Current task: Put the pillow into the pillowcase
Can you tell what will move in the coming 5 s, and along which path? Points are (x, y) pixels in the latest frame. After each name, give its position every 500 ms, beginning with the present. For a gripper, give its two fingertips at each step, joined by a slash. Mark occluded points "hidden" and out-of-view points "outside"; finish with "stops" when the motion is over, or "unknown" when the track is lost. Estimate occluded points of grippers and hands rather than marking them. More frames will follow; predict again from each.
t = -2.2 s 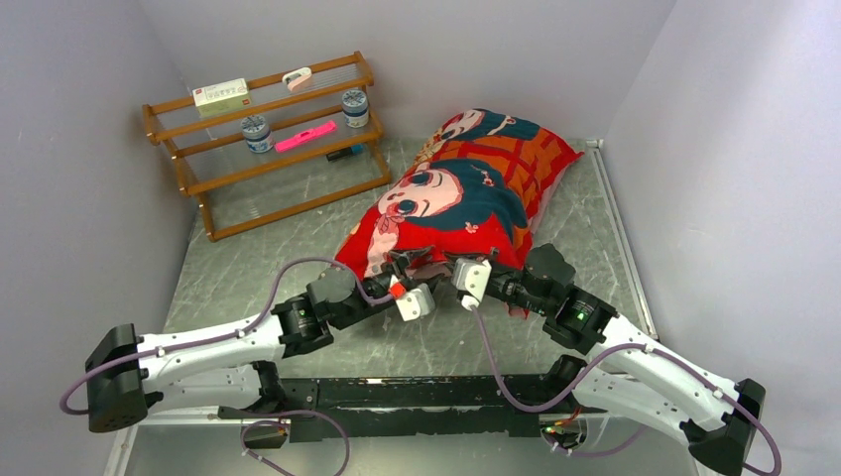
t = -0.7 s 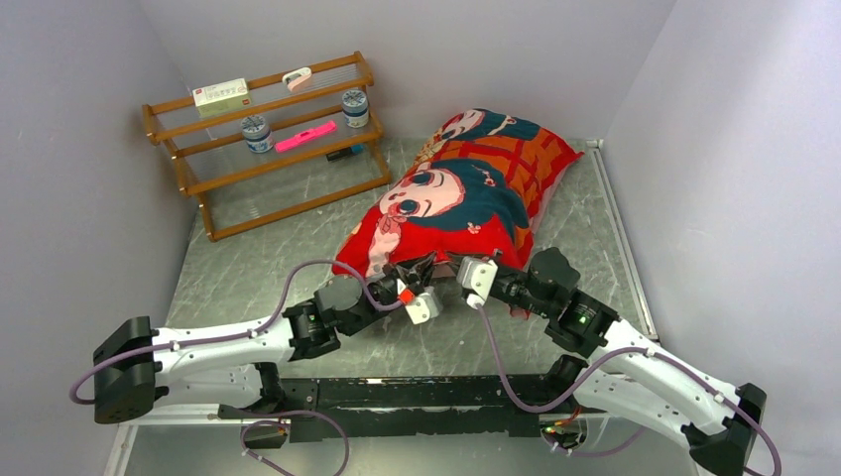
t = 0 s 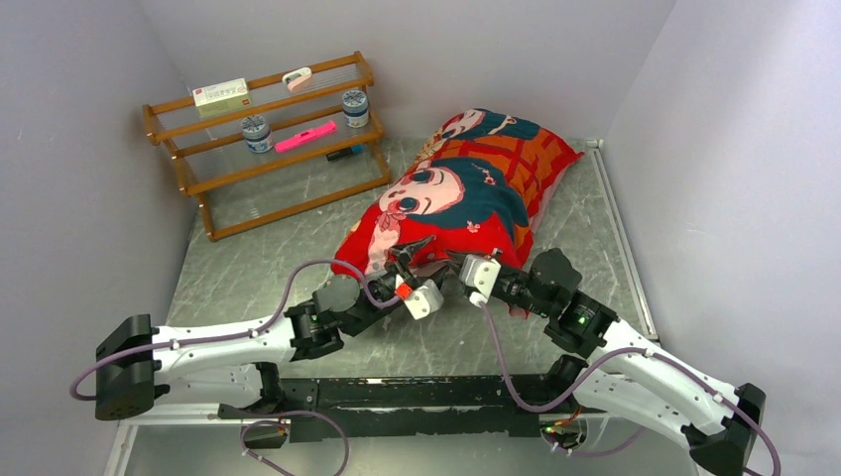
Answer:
robot's left gripper: (434, 237)/(450, 263) (440, 255)/(441, 256) (437, 256)/(437, 258) (414, 238)/(426, 265) (428, 253)/(435, 279) (437, 257)/(441, 274) (439, 253)/(442, 262) (440, 245)/(444, 257) (441, 248)/(442, 253) (439, 247)/(441, 251) (434, 241)/(439, 258)

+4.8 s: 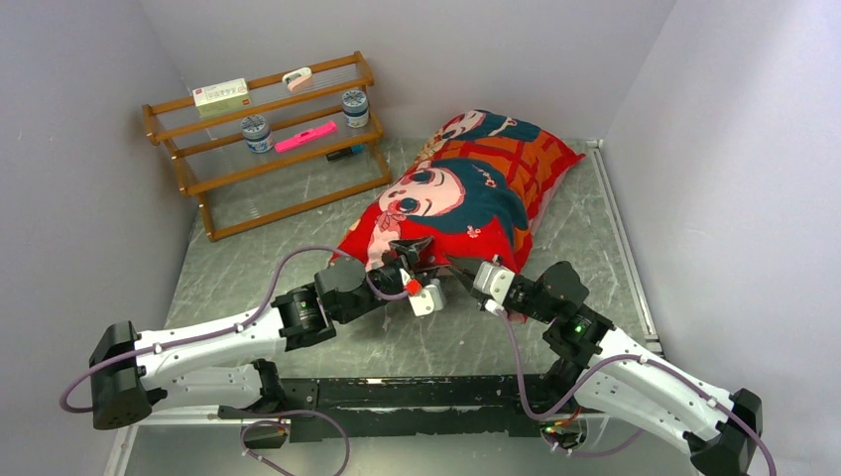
robot's left gripper: (432, 237)/(440, 259) (438, 252)/(439, 254) (430, 250)/(430, 252) (429, 256)/(429, 257) (422, 250)/(423, 252) (428, 194)/(429, 196) (413, 249)/(415, 256) (380, 265)/(395, 274) (383, 261)/(398, 290) (395, 254)/(406, 291) (413, 258)/(423, 290)
robot's right gripper: (438, 258)/(439, 258) (439, 257)/(439, 256) (437, 267)/(442, 249) (427, 281)/(431, 252) (423, 260)/(425, 247) (430, 198)/(431, 197) (426, 255)/(426, 254) (426, 264)/(426, 264) (429, 274)/(430, 273) stops

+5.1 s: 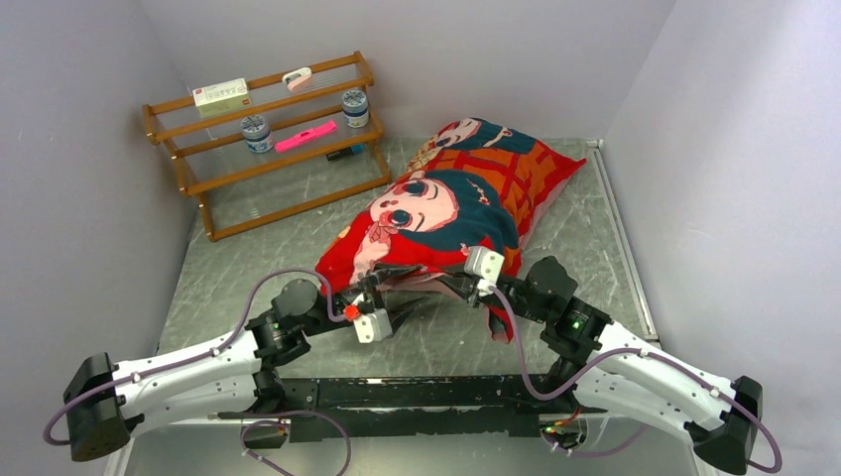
robot's left gripper: (421, 266)/(429, 295) (427, 269)/(433, 295) (429, 270)/(435, 292) (429, 266)/(435, 282) (426, 269)/(427, 270) (425, 278)/(425, 279) (424, 287)/(424, 287) (422, 285)/(422, 286) (421, 288)/(421, 288) (418, 286)/(419, 287) (419, 281)/(419, 283)
robot's right gripper: (430, 270)/(430, 269) (430, 268)/(430, 268) (431, 266)/(431, 265) (429, 263)/(430, 262) (430, 269)/(430, 269) (430, 279)/(435, 262) (422, 284)/(424, 261) (425, 303)/(423, 273) (415, 301)/(413, 282) (420, 288)/(420, 283) (419, 279)/(419, 278)

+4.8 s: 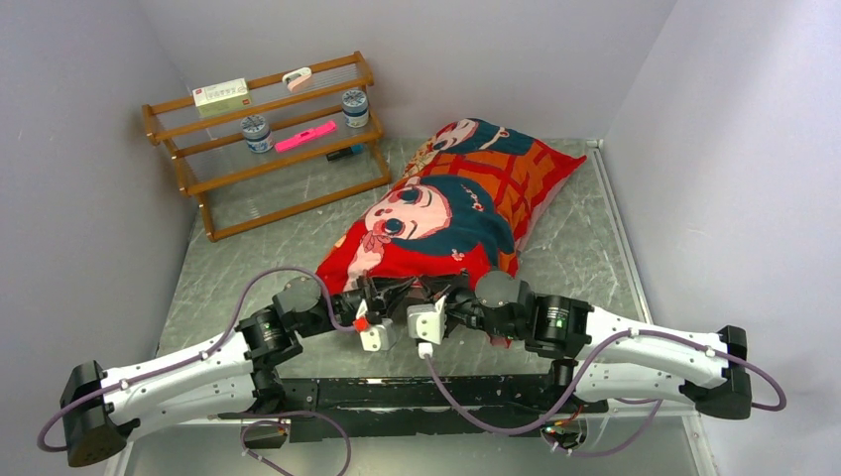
robot's left gripper: (417, 282)/(417, 283) (418, 276)/(418, 282) (418, 279)/(418, 279) (420, 280)/(420, 281) (413, 266)/(413, 270) (412, 258)/(412, 272) (392, 252)/(395, 284) (404, 253)/(408, 286) (409, 251)/(420, 280) (406, 245)/(417, 272) (416, 255)/(419, 272)
robot's right gripper: (418, 280)/(418, 280) (417, 275)/(417, 275) (417, 280)/(419, 271) (427, 291)/(431, 275) (428, 275)/(428, 274) (413, 273)/(413, 273) (423, 267)/(423, 267) (423, 262)/(423, 262) stops

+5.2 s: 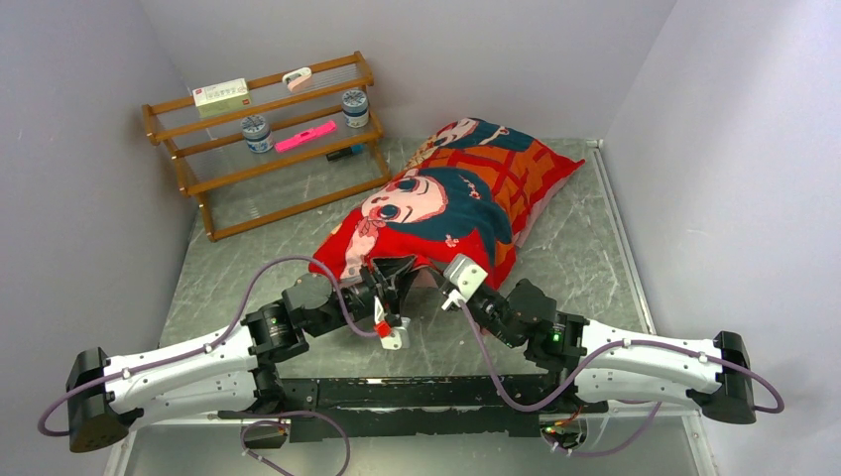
pillow with red cartoon pillowcase: (449, 205) (451, 205) (452, 206) (463, 212) (470, 213) (470, 215) (470, 220) (468, 241) (464, 247) (465, 243) (468, 232)
robot's left gripper: (417, 258)/(419, 269) (418, 259)/(418, 260) (410, 240)/(417, 269) (381, 253)/(397, 279) (369, 274)/(395, 287) (387, 284)/(387, 284) (389, 246)/(389, 246) (391, 240)/(391, 240) (347, 221)/(380, 227) (322, 270)/(351, 262) (336, 315)/(359, 304)
robot's right gripper: (423, 259)/(423, 258) (424, 258)/(424, 258) (427, 261)/(427, 260) (465, 264)/(465, 264) (490, 255)/(491, 255) (488, 266)/(490, 265) (474, 282)/(481, 276) (447, 296)/(471, 267) (413, 325)/(432, 285) (415, 305)/(429, 275) (410, 270)/(423, 255)

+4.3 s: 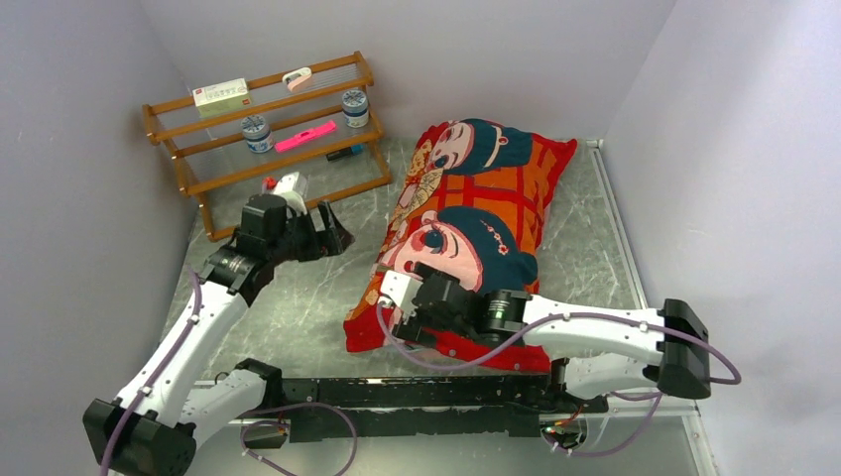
pillow with red cartoon pillowcase: (464, 247) (467, 235) (470, 224) stops
robot's left gripper: (322, 243)/(353, 238) (333, 312)/(357, 301) (341, 316)/(362, 305) (348, 281)/(348, 281) (330, 286)/(348, 280) (337, 302)/(354, 289) (333, 305)/(351, 290) (331, 304)/(348, 289) (332, 273)/(350, 265) (330, 291)/(347, 284) (330, 314)/(347, 298)
robot's right gripper: (414, 322)/(428, 283) (413, 274)/(426, 258) (411, 248)/(427, 235) (417, 250)/(442, 230) (403, 280)/(424, 253) (384, 327)/(387, 301) (384, 317)/(381, 292) (387, 313)/(382, 293) (378, 275)/(378, 275) (382, 251)/(382, 251) (375, 268)/(387, 253)

